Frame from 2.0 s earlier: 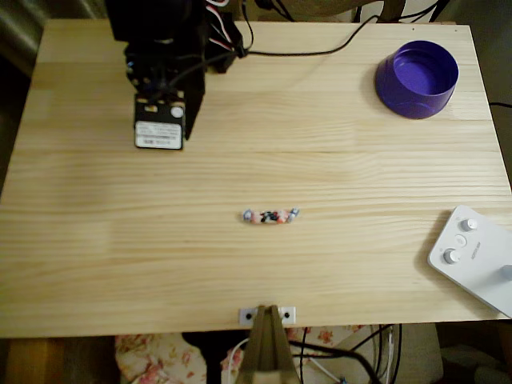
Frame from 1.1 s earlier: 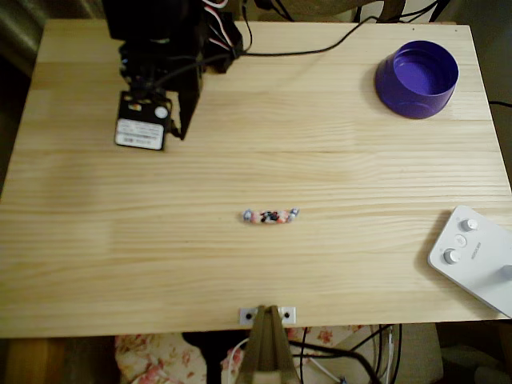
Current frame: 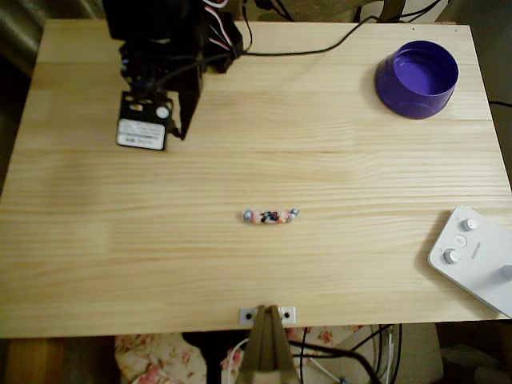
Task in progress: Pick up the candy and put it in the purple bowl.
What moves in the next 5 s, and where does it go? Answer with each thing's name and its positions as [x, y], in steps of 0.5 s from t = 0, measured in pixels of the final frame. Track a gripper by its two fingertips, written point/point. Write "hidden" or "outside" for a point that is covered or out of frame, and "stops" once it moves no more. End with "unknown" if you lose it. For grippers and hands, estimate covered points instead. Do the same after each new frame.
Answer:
gripper: [183, 140]/[183, 140] [183, 140]/[183, 140] [184, 140]/[184, 140] [182, 140]/[182, 140] [181, 143]/[181, 143] [167, 160]/[167, 160] [162, 191]/[162, 191] [186, 213]/[186, 213] [212, 234]/[212, 234] [254, 213]/[254, 213] [276, 199]/[272, 211]

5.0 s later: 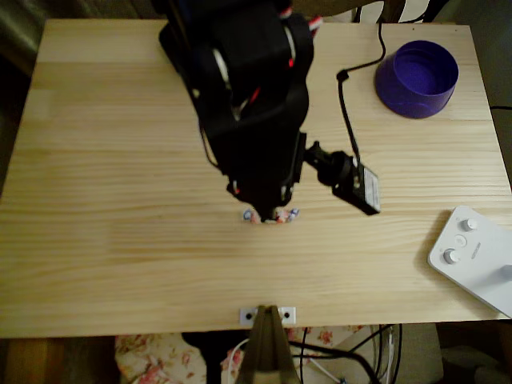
wrapped candy: [271, 216] [271, 216] [271, 216] [271, 216] [271, 216] [271, 216] [271, 215] [270, 213] [268, 212] [272, 198] [313, 145]
gripper: [276, 199]/[272, 211] [271, 196]/[259, 223] [271, 207]/[257, 232] [272, 208]/[259, 233] [275, 206]/[261, 229] [281, 205]/[268, 229] [277, 205]/[266, 228] [275, 210]/[270, 222] [278, 215]/[274, 223] [273, 201]/[268, 208] [317, 149]/[313, 157]

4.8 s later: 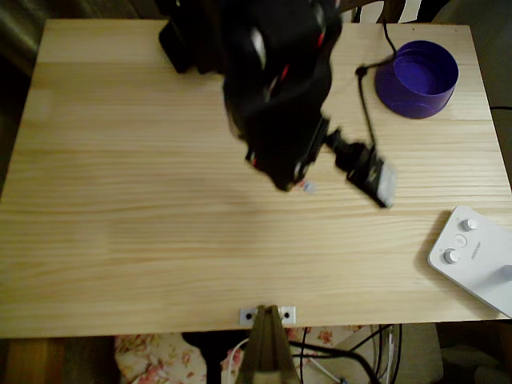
wrapped candy: [285, 181] [356, 91] [420, 31] [460, 17] [474, 18] [463, 36] [438, 58] [421, 79] stops
gripper: [291, 183]/[286, 190] [363, 86]/[361, 94] [428, 29]/[429, 38] [481, 6]/[481, 15] [490, 8]/[491, 16] [490, 23]/[490, 31] [457, 42]/[457, 51] [459, 40]/[460, 59] [461, 39]/[459, 53] [395, 89]/[394, 90] [320, 136]/[319, 137]

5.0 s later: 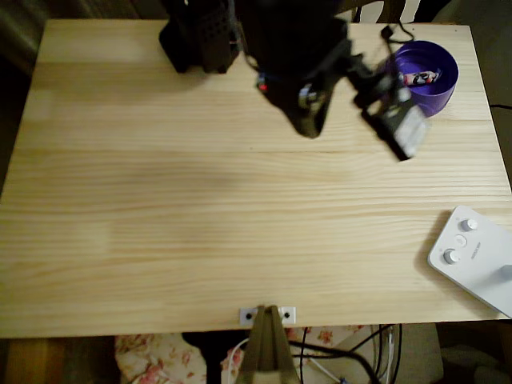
gripper: [320, 136]/[319, 137] [260, 144]/[260, 144] [202, 144]/[202, 144] [185, 142]/[185, 142] [181, 145]/[181, 145] stops

